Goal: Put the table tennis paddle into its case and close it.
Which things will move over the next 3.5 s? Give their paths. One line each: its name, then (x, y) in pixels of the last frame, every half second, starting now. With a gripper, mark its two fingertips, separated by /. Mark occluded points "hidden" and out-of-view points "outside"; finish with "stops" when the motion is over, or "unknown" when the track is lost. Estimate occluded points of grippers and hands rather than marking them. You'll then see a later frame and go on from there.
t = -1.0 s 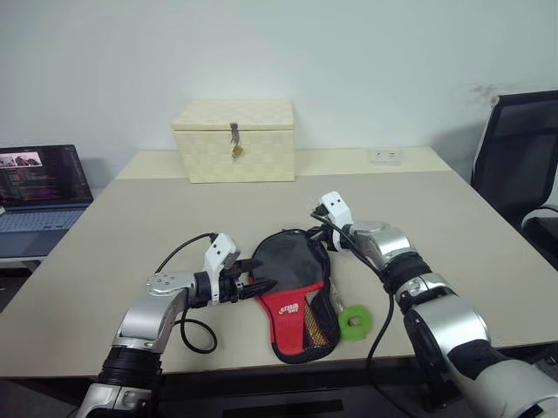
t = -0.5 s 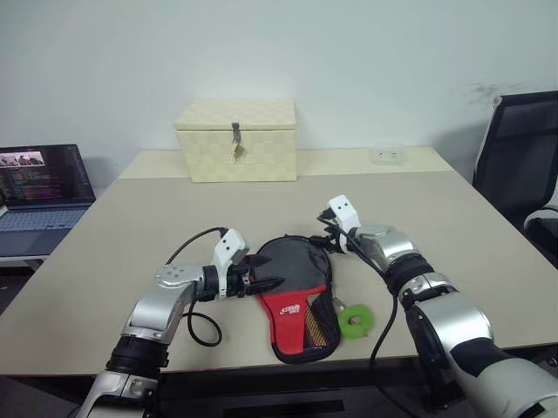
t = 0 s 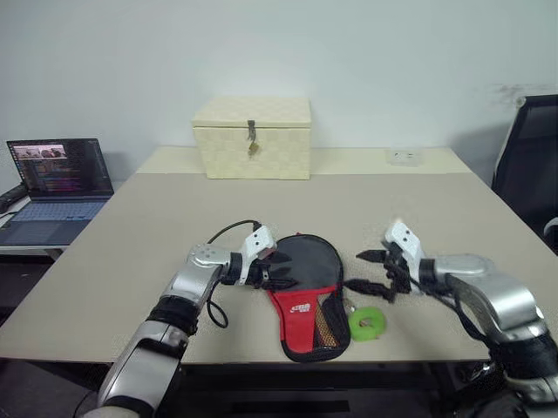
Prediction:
green ring zipper pull: (367, 323) (366, 322) (365, 319) (381, 303) (380, 320) (380, 357) (368, 391) (345, 385)
left gripper: (299, 282)/(292, 259) (307, 287)/(302, 263) (309, 288)/(304, 264) (313, 290)/(310, 266) (315, 291)/(314, 269) (316, 294)/(317, 271) stops
right gripper: (343, 283)/(356, 255) (349, 332)/(359, 297) (357, 330)/(362, 308) (376, 310)/(380, 298) (375, 329)/(380, 315) (376, 367)/(380, 350) (366, 404)/(369, 380) (342, 404)/(345, 371)

